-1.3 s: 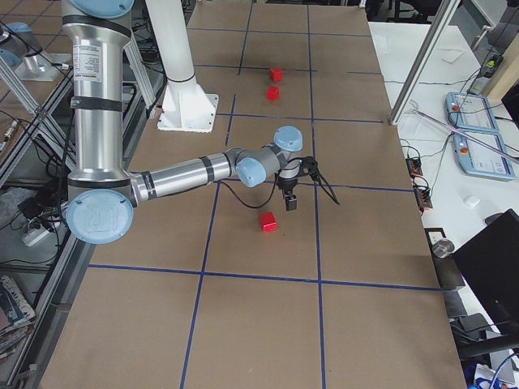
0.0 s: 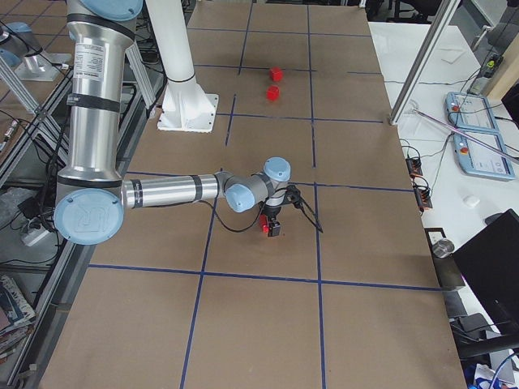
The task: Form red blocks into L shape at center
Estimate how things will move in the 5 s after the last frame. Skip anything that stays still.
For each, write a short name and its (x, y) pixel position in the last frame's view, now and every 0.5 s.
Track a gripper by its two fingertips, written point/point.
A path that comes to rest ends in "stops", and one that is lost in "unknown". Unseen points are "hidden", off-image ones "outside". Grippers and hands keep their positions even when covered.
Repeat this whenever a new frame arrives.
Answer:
red block: (268, 221) (268, 224) (269, 215) (269, 206) (271, 180) (274, 145) (277, 111) (275, 112) stops
robot's right gripper: (263, 215)/(271, 234) (262, 217)/(269, 235) (261, 218)/(267, 233) (263, 210)/(268, 221) (275, 167)/(278, 178) (278, 128)/(278, 137) (275, 113)/(274, 120) (274, 111)/(273, 118) (271, 112)/(270, 119) stops

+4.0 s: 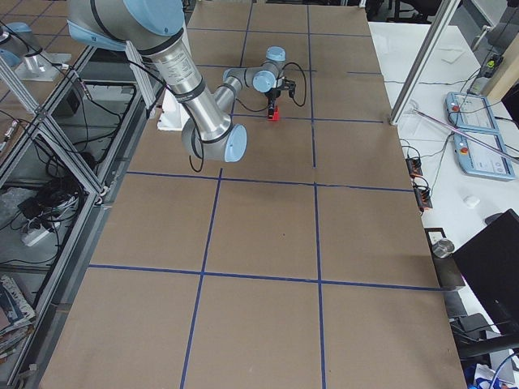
robot's left gripper: outside/(282, 5) outside/(282, 6) outside/(282, 6) outside/(282, 6) (284, 0)/(282, 6) (284, 5)/(281, 11) (296, 6)/(292, 12) (304, 7)/(300, 13) (304, 19)/(298, 24) (303, 36)/(297, 41) (289, 66)/(284, 73)
robot's right gripper: (271, 112)/(270, 119) (270, 111)/(270, 118) (269, 111)/(269, 118) (269, 112)/(269, 120) (271, 106)/(271, 117) (290, 97)/(289, 111) (313, 117)/(315, 133) (317, 159)/(324, 178) (280, 206)/(288, 229) (252, 234)/(256, 260) (251, 235)/(255, 262)

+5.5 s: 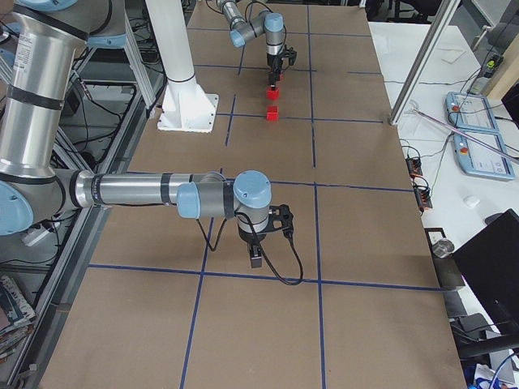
red block: (272, 93) (273, 93) (273, 93) (275, 93) (281, 92) (286, 92) (288, 102) (288, 109) (286, 111) stops
robot's left gripper: (278, 82)/(273, 91) (277, 86)/(273, 95) (276, 90)/(272, 99) (275, 93)/(271, 102) (276, 95)/(274, 101) (287, 93)/(286, 99) (293, 103)/(294, 110) (289, 110)/(290, 117) (286, 113)/(286, 120) stops

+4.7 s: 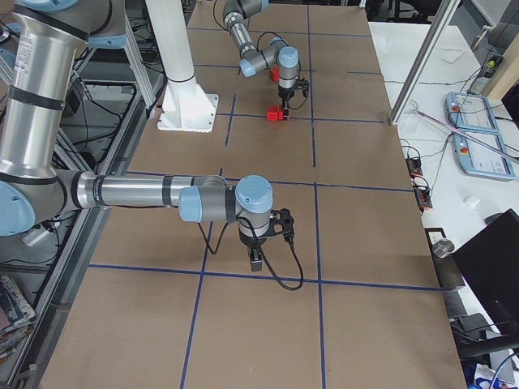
robot's left gripper: (284, 114)/(284, 121) (283, 114)/(283, 121) (283, 116)/(283, 123) (283, 116)/(283, 123) (283, 116)/(283, 123) (283, 115)/(283, 122) (283, 115)/(283, 122) (283, 115)/(283, 122) (284, 112)/(284, 122) (291, 101)/(291, 112) (294, 78)/(290, 86)

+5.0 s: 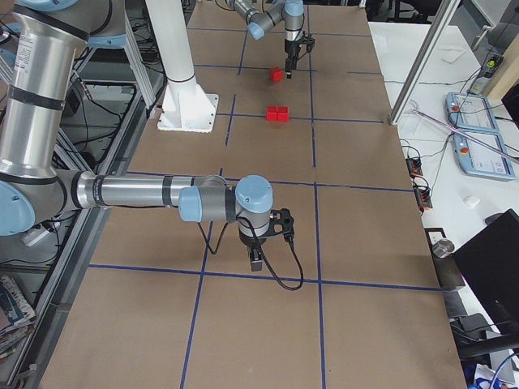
red block: (276, 75) (276, 75) (276, 75) (276, 75) (276, 75) (276, 75) (276, 75) (276, 75) (277, 76) (282, 81) (287, 85)
robot's left gripper: (294, 78)/(290, 86) (288, 63)/(283, 71) (281, 59)/(283, 67) (274, 62)/(282, 70) (269, 68)/(276, 77) (269, 70)/(276, 79) (270, 71)/(277, 80) (272, 73)/(278, 81) (273, 75)/(278, 81) (280, 74)/(286, 79) (283, 80)/(293, 81)

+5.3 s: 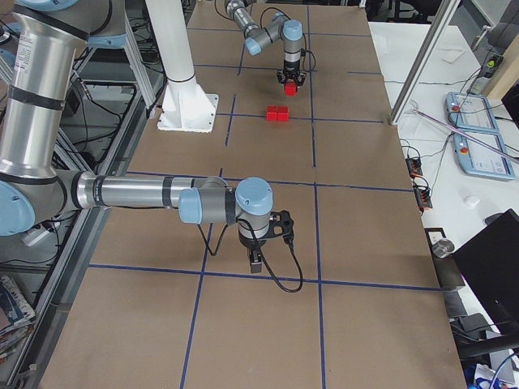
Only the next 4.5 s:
red block: (290, 88) (288, 94) (286, 99) (284, 103) stops
robot's left gripper: (285, 89)/(295, 90) (281, 100)/(291, 101) (280, 104)/(290, 106) (279, 106)/(289, 107) stops

